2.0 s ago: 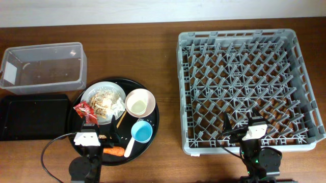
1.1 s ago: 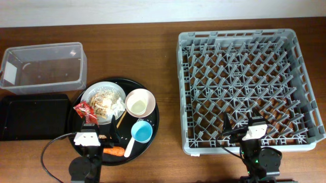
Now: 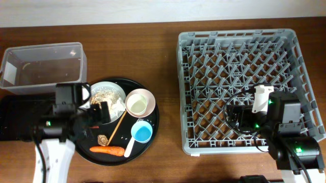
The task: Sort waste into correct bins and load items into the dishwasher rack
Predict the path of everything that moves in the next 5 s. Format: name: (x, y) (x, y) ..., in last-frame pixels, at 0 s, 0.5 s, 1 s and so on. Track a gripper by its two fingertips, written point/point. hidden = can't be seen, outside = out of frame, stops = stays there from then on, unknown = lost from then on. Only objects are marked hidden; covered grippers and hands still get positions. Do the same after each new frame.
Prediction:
red wrapper: (86, 113) (88, 115) (72, 80) (70, 68) (69, 69) (69, 69) (69, 69) hidden hidden hidden (68, 69)
crumpled white napkin: (118, 106) (118, 106) (118, 106) (118, 106) (118, 106) (118, 106) (118, 106) hidden hidden hidden (76, 76)
cream cup: (137, 104) (137, 104) (137, 104) (137, 104) (137, 104) (137, 104) (137, 104) (137, 104) (136, 104) (136, 104) (142, 99)
robot's left gripper: (79, 116)/(107, 111) (84, 129)/(96, 120) (74, 90)/(74, 90) (57, 78)/(67, 71) (102, 115)/(114, 111) (107, 112)/(118, 110) (112, 108)/(112, 108) (78, 70)/(78, 70) (50, 76)/(63, 69) (126, 108)/(137, 106) (129, 105)/(129, 105)

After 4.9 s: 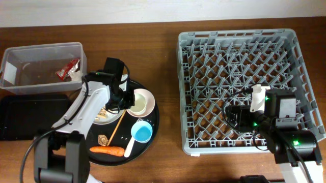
cream cup: (137, 104) (160, 79) (186, 93) (190, 96) (229, 90) (276, 104) (286, 118) (282, 119) stops
blue cup: (142, 132) (142, 132) (142, 132) (142, 132) (142, 132) (142, 132) (142, 132) (142, 132) (145, 114) (179, 89) (192, 87)
robot's left gripper: (127, 107)/(131, 106) (149, 80)/(149, 80) (177, 91)/(177, 91) (184, 96)/(184, 96) (133, 91)/(137, 91) (110, 95)/(114, 95) (109, 95)/(113, 95) (123, 120)/(130, 120) (134, 130)/(134, 130) (171, 78)/(171, 78) (184, 86)/(184, 86)
robot's right gripper: (227, 109)/(253, 109) (204, 105)/(222, 95) (197, 110)/(196, 92) (197, 107)/(197, 94) (204, 101)/(212, 98) (294, 108)/(308, 117) (285, 110)/(305, 124) (230, 94)/(248, 97) (230, 96)/(248, 97) (204, 97)/(211, 85) (197, 94)/(197, 83)

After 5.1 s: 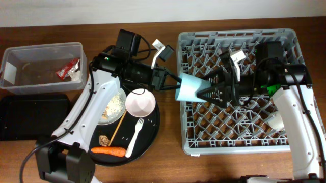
blue cup: (193, 88) (193, 87) (256, 78) (283, 83) (292, 87) hidden hidden (292, 91) stops
pink bowl: (141, 103) (141, 103) (141, 103) (141, 103) (141, 103) (141, 103) (141, 103) (141, 104) (152, 94) (216, 49) (285, 48)
robot's left gripper: (184, 84)/(184, 84) (185, 81)/(186, 83) (132, 91)/(138, 91) (131, 91)/(137, 91) (131, 91)/(137, 91) (131, 91)/(137, 91) (106, 100)/(114, 99) (66, 110)/(80, 101) stops
robot's right gripper: (197, 95)/(197, 83) (197, 95)/(197, 86) (255, 81)/(270, 83) (298, 88)/(311, 97) (291, 84)/(303, 93) (288, 86)/(303, 97) (195, 87)/(209, 82) (152, 100)/(160, 96) (153, 100)/(153, 100) (257, 39)/(257, 39) (284, 52)/(285, 52)

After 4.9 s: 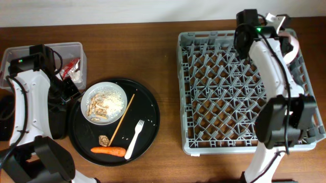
pink bowl: (287, 48) (278, 51) (269, 54) (255, 58) (242, 62) hidden (239, 63) stops
grey plate: (104, 103) (104, 103) (104, 103) (104, 103) (104, 103) (104, 103) (104, 103) (104, 103) (104, 103) (102, 107) (98, 111)
rice and food scraps: (104, 105) (104, 105) (104, 105) (104, 105) (104, 105) (104, 105) (104, 105) (104, 105) (104, 105) (103, 108) (99, 112)
robot's left gripper: (66, 109)/(80, 101) (66, 108)/(79, 99) (66, 107)/(79, 99) (66, 107)/(79, 98) (66, 107)/(79, 98) (66, 108)/(82, 98) (108, 107)/(126, 105) (121, 98)/(135, 94) (124, 97)/(132, 94) (126, 95)/(126, 95) (121, 107)/(121, 107)
robot's right gripper: (292, 48)/(292, 48) (264, 52)/(265, 51) (273, 52)/(273, 52) (244, 62)/(251, 61) (256, 76)/(274, 76) (208, 77)/(230, 75) (179, 104)/(199, 98) (181, 111)/(201, 105) (182, 111)/(202, 105) (182, 111)/(202, 106) (192, 113)/(214, 107)

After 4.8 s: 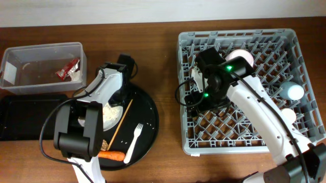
grey plate: (100, 110) (95, 111) (83, 109) (58, 103) (41, 98) (51, 95) (74, 96) (123, 105) (124, 107) (124, 107) (161, 56)
rice and food scraps: (101, 112) (95, 113) (82, 114) (57, 116) (37, 118) (41, 118) stops
orange carrot: (107, 155) (116, 153) (121, 151) (121, 151) (121, 151) (121, 151) (125, 149) (136, 141) stops
white plastic fork: (133, 143) (137, 136) (140, 132) (140, 132) (140, 132) (140, 132) (140, 128) (140, 115) stops
wooden chopstick: (120, 125) (120, 122) (120, 119) (120, 119) (120, 119) (120, 119) (119, 119) (117, 117) stops
brown food lump: (103, 145) (109, 145) (112, 145) (112, 145) (112, 145) (112, 145) (115, 144) (124, 141) stops
robot's left gripper: (122, 104)/(122, 104) (116, 113)/(116, 113) (109, 108)/(109, 108) (60, 91)/(60, 91) (42, 85)/(42, 85) (37, 90)/(37, 90) (85, 91)/(85, 91) (138, 108)/(146, 109) (56, 115)/(70, 105) stops
robot's right gripper: (190, 114)/(211, 107) (192, 113)/(214, 107) (193, 113)/(214, 107) (193, 113)/(215, 107) (193, 113)/(215, 108) (193, 114)/(215, 108) (193, 113)/(215, 107) (191, 108)/(213, 102) (143, 105)/(161, 95) (140, 111)/(147, 109) (181, 61)/(181, 61)

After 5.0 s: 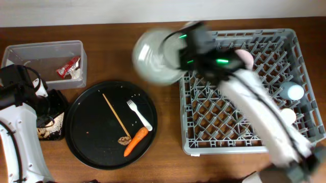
grey plate: (161, 56) (194, 50) (228, 43) (230, 48) (229, 51) (221, 57) (210, 64) (204, 68) stops
orange carrot: (136, 141) (136, 141) (136, 141) (136, 141) (136, 141) (136, 141) (136, 141) (130, 135) (117, 120) (92, 110) (38, 123)
robot's left gripper: (55, 116)/(69, 106) (55, 116)/(70, 105) (55, 116)/(70, 105) (55, 116)/(70, 105) (55, 116)/(70, 105) (55, 116)/(70, 104) (89, 112)/(107, 106) (131, 130)/(150, 134) (138, 136)/(143, 137) (82, 102)/(88, 99) (32, 124)/(36, 119)
robot's right gripper: (181, 61)/(181, 61) (249, 54)/(249, 54) (244, 47)/(244, 47) (238, 52)/(238, 52) (241, 53)/(241, 53) (183, 74)/(197, 71) (256, 79)/(285, 88) (258, 81)/(287, 92) stops

